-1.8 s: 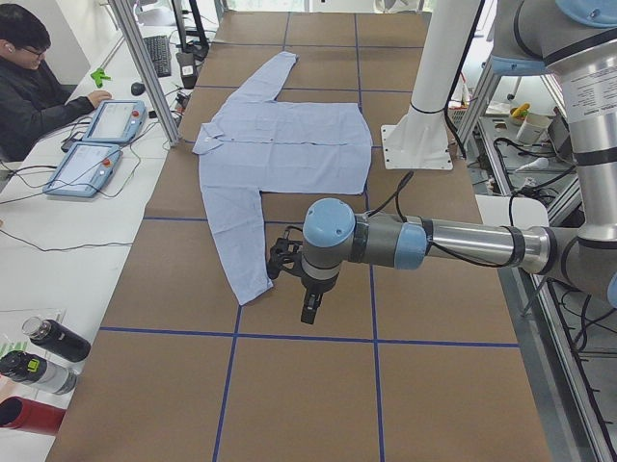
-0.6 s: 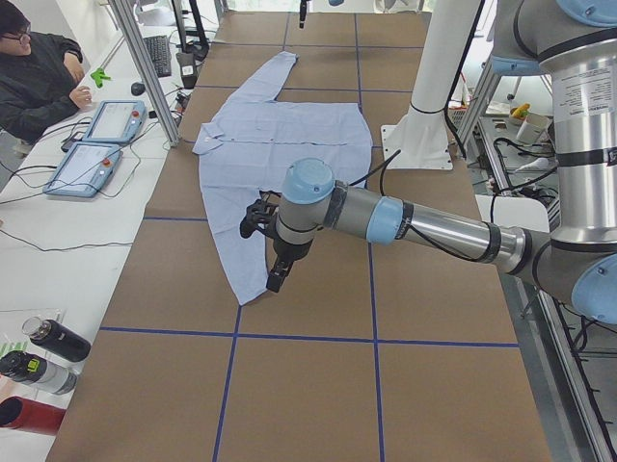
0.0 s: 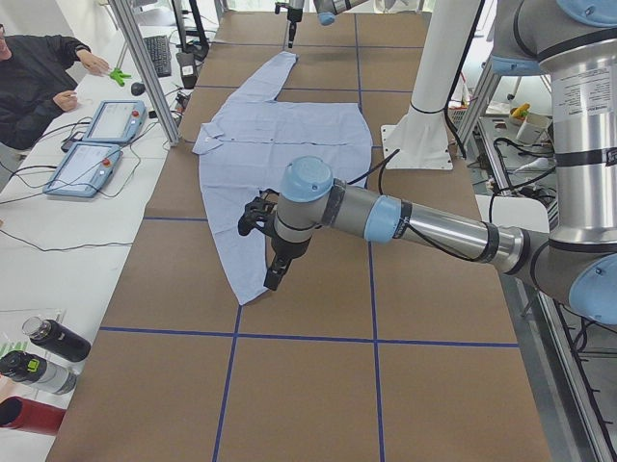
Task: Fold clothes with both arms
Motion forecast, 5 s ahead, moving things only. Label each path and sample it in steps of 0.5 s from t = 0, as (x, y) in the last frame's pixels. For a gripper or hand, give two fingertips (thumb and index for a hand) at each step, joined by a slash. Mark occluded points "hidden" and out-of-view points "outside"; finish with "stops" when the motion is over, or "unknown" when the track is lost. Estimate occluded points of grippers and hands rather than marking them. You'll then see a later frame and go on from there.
hand on the right: (98, 70)/(110, 70) (89, 81)/(97, 84) (79, 92)/(85, 99) (76, 93)/(81, 100) stops
robot's right gripper: (291, 49)/(291, 44) (292, 55)/(293, 51) (294, 59)/(295, 54) (295, 60)/(296, 55) (296, 60)/(296, 58) (290, 58)/(290, 58) (270, 67)/(270, 66) (260, 93)/(260, 92) (257, 122)/(257, 122) (262, 139)/(262, 138) (259, 150)/(259, 145)

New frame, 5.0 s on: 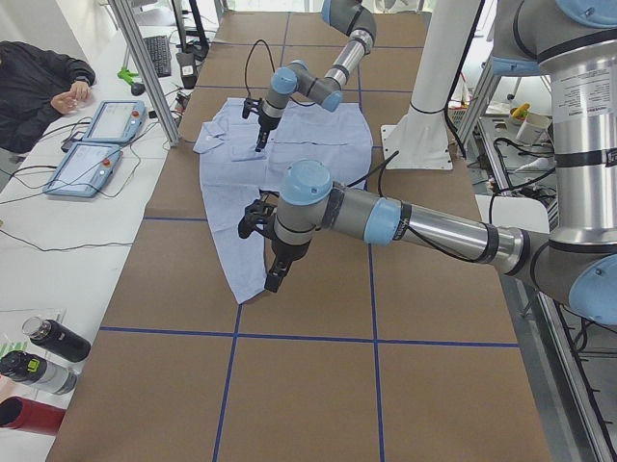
robot's left gripper: (274, 288)/(290, 258) (274, 288)/(290, 258) (248, 287)/(267, 258) (233, 294)/(250, 265) (243, 297)/(256, 270) (254, 305)/(261, 276) (261, 293)/(265, 267) (262, 289)/(265, 268) (261, 290)/(263, 272) (261, 282)/(262, 279) (266, 265)/(266, 265)
robot's right gripper: (258, 151)/(259, 145) (253, 150)/(255, 135) (241, 119)/(242, 106) (251, 74)/(250, 63) (273, 42)/(269, 33) (279, 34)/(275, 25) stops

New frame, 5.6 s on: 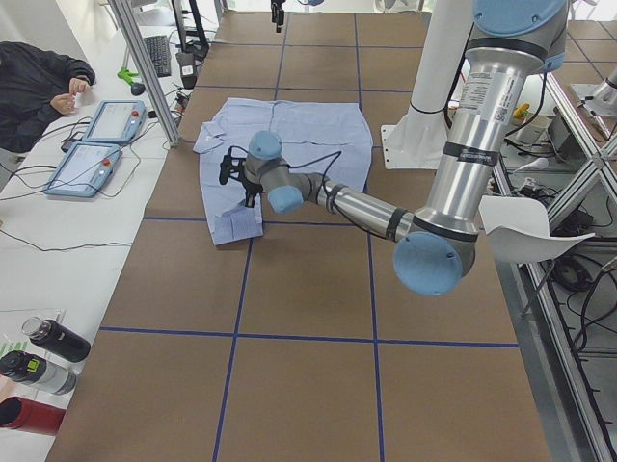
robot's left gripper: (249, 200)/(249, 199) (255, 139)/(255, 139) (257, 109)/(257, 109) (271, 103)/(271, 103) (283, 101)/(282, 95) (287, 103)/(286, 86) (290, 116)/(292, 99) (295, 136)/(300, 119) (303, 153)/(311, 135) (314, 171)/(322, 152) (323, 183)/(330, 162)
robot's right gripper: (279, 33)/(274, 24) (279, 34)/(275, 24) (279, 34)/(275, 25) (279, 34)/(275, 25) (279, 34)/(275, 25) (279, 35)/(276, 26) (284, 42)/(284, 34) (301, 54)/(303, 46) (320, 69)/(322, 60) (334, 73)/(336, 65) (340, 77)/(342, 68)

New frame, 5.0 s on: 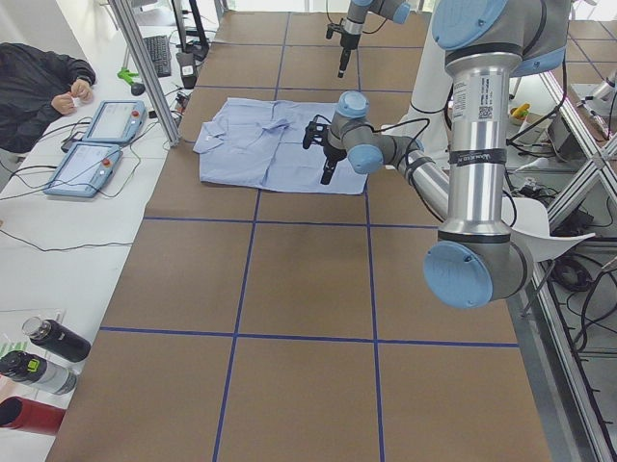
robot's left gripper: (323, 183)/(330, 162) (336, 192)/(340, 170) (341, 194)/(344, 173) (347, 191)/(348, 171) (350, 187)/(350, 169) (350, 186)/(350, 168) (352, 188)/(351, 169) (355, 190)/(354, 172) (356, 191)/(355, 178) (357, 192)/(356, 181) (357, 193)/(356, 183)

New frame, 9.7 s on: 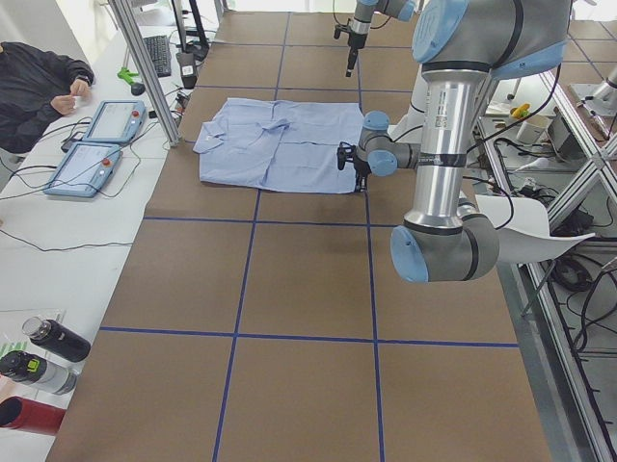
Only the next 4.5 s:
robot's right gripper: (348, 77)/(349, 69) (357, 85)/(359, 78) (357, 95)/(359, 89) (355, 99)/(356, 96) (354, 103)/(355, 99) (355, 104)/(356, 101) stops

